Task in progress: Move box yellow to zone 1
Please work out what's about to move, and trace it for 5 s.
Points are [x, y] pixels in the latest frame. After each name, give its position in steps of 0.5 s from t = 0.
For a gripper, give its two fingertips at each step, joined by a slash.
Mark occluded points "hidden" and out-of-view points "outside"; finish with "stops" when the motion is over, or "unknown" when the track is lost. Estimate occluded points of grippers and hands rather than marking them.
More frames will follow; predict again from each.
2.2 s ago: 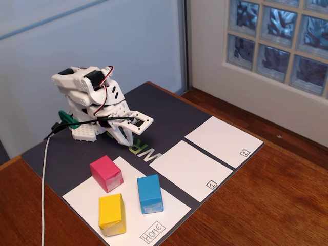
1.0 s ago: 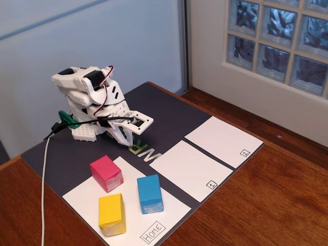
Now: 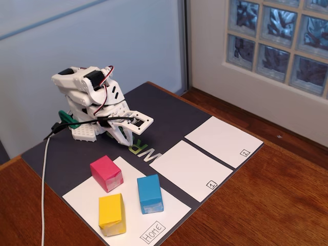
gripper: [125, 145]/[125, 145] [122, 147]/[122, 147] [125, 141]/[125, 141] [138, 123]/[138, 123] [119, 143]/[119, 143] [111, 166]/[111, 166] [115, 185]/[115, 185] [113, 199]/[101, 201] [115, 197]/[85, 202] [123, 205]/[91, 210] [130, 211]/[100, 216]

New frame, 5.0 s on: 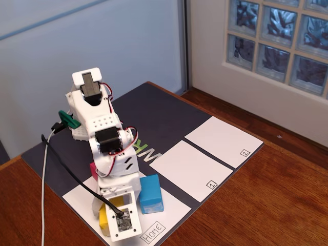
yellow box: [113, 214] [115, 207] [103, 194] [127, 159] [158, 128] [164, 127] [171, 138] [181, 150] [185, 158] [186, 160] [184, 161]
gripper: [130, 211]/[100, 216] [130, 213]/[112, 216] [115, 198]/[96, 201] [127, 159]/[109, 164] [164, 121]/[150, 130] [162, 119]/[150, 127] [176, 136]/[164, 143] [185, 147]/[173, 155] [192, 154]/[180, 162] [192, 156]/[180, 164] [191, 156]/[170, 170]

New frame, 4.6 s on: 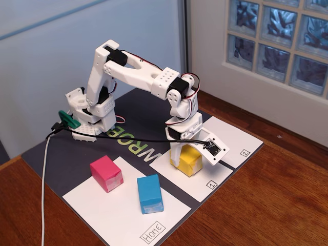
gripper: [192, 156]/[180, 164] [192, 155]/[171, 169] [187, 126]/[170, 138] [153, 108]/[153, 108] [130, 119]/[130, 119] [124, 133]/[124, 133] [123, 140]/[123, 140] [123, 142]/[123, 142] stops

